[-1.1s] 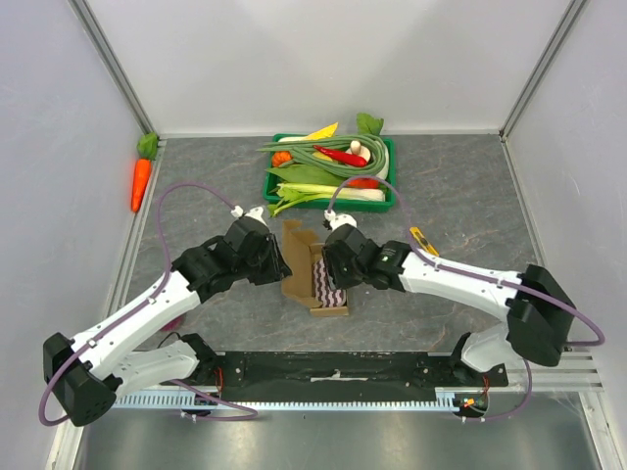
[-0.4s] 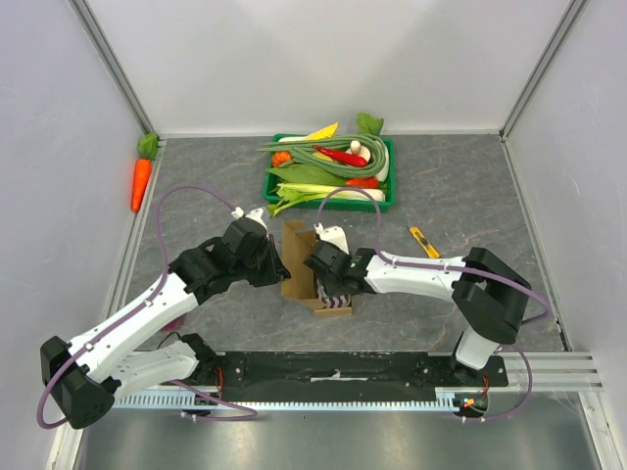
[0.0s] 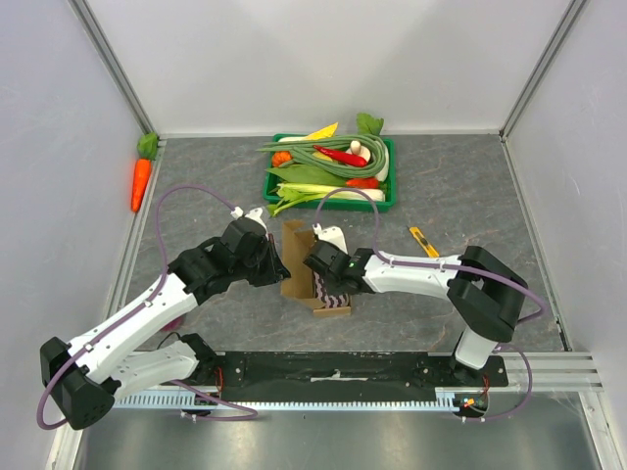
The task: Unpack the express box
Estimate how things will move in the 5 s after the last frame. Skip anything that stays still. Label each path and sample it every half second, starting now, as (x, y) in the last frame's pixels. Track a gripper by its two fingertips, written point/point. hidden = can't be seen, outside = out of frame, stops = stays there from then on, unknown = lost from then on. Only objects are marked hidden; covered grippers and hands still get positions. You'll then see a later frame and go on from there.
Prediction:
brown cardboard box: (315, 271) (315, 271) (315, 270) (314, 269) (313, 268) (312, 266) (303, 262) (299, 262) (301, 262) (307, 261) (307, 261)
purple zigzag-patterned sponge: (331, 282) (334, 283) (334, 281) (334, 278) (331, 275) (329, 270) (339, 249) (374, 261) (373, 271) stops
robot's left gripper: (289, 274)/(289, 274) (288, 275)/(288, 275) (286, 275)/(286, 275) (284, 275)/(284, 275) (283, 273)/(283, 273) (281, 271)/(281, 271) (274, 265)/(274, 265) (265, 262)/(266, 262) (256, 262)/(275, 258) (253, 248)/(282, 241) (219, 259)/(244, 254)
robot's right gripper: (335, 286)/(335, 286) (333, 275)/(333, 275) (335, 280)/(346, 277) (334, 279)/(350, 275) (337, 277)/(337, 277) (337, 267)/(337, 267) (346, 249)/(346, 249) (384, 260)/(384, 260) (372, 269)/(390, 268) (380, 241)/(415, 242) (446, 231)/(485, 237)

